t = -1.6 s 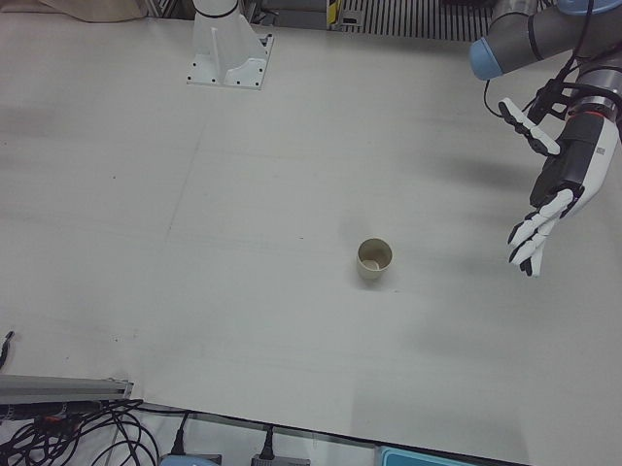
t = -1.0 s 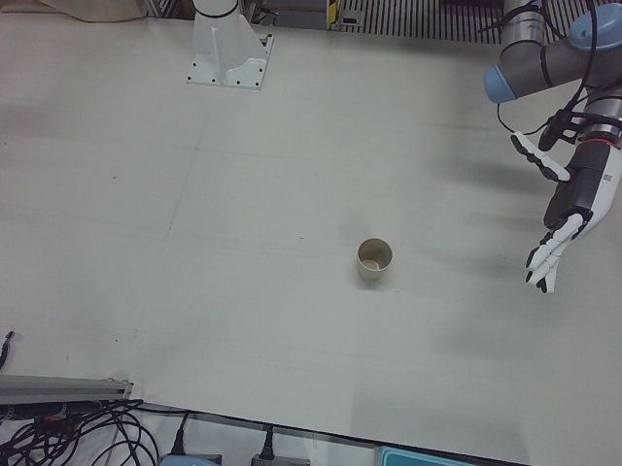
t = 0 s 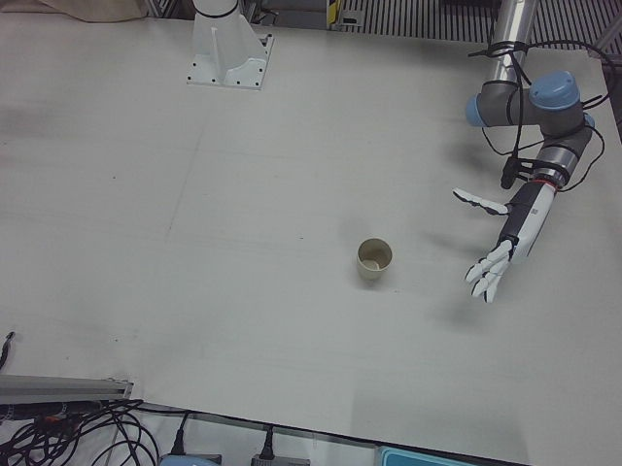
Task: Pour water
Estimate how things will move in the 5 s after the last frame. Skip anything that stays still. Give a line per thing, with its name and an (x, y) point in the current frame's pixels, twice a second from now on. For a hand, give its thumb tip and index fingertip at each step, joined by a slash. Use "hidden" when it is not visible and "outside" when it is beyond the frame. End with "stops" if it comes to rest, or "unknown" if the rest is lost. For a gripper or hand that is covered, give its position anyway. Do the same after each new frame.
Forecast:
beige cup: (374, 259) (374, 259) (374, 259) (374, 259) (374, 259) (374, 259) (375, 259) (375, 259) (371, 256) (364, 251) (356, 243)
right white five-fingered robot hand: (454, 191)/(466, 280) (432, 207)/(443, 287) (411, 222)/(419, 294) (392, 233)/(398, 300) (383, 230)/(384, 299) (375, 226)/(370, 298) (367, 229)/(364, 285) (359, 232)/(359, 271) (351, 236)/(353, 265) (343, 237)/(346, 260) (335, 229)/(337, 252)

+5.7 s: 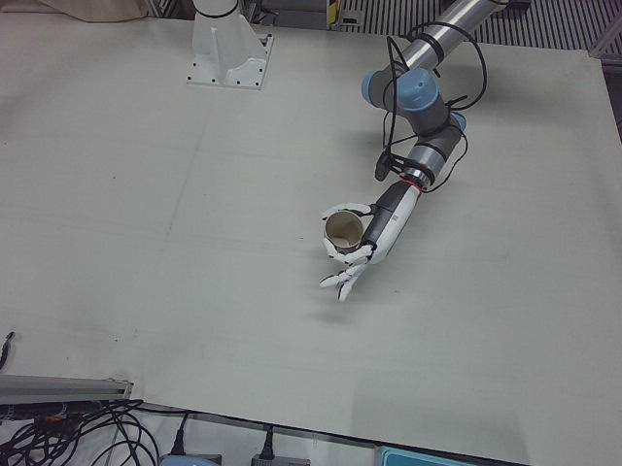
beige cup: (344, 232) (346, 233) (351, 232) (354, 231) (353, 229) (338, 224) (260, 206) (182, 189) (145, 185) (112, 183) (117, 184)
right white five-fingered robot hand: (323, 217)/(325, 240) (324, 217)/(326, 241) (329, 217)/(332, 240) (332, 216)/(335, 239) (331, 214)/(335, 237) (317, 209)/(319, 231) (244, 191)/(238, 213) (171, 174)/(157, 195) (135, 168)/(116, 190) (105, 165)/(81, 187) (109, 165)/(85, 189)

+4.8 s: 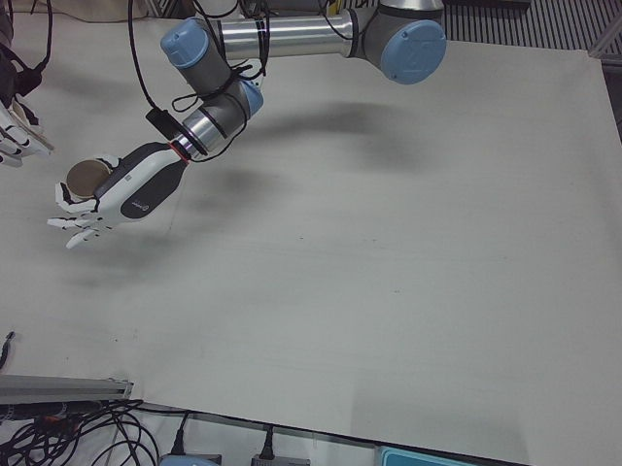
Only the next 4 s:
beige cup: (92, 182) (158, 189) (224, 196) (280, 205) (306, 210) (314, 212) (342, 232) (371, 253) (388, 265)
right white five-fingered robot hand: (86, 162)/(58, 185) (147, 170)/(128, 194) (209, 178)/(198, 202) (263, 188)/(258, 211) (289, 194)/(287, 217) (295, 196)/(293, 219) (323, 218)/(323, 241) (351, 240)/(353, 262) (366, 252)/(370, 275)

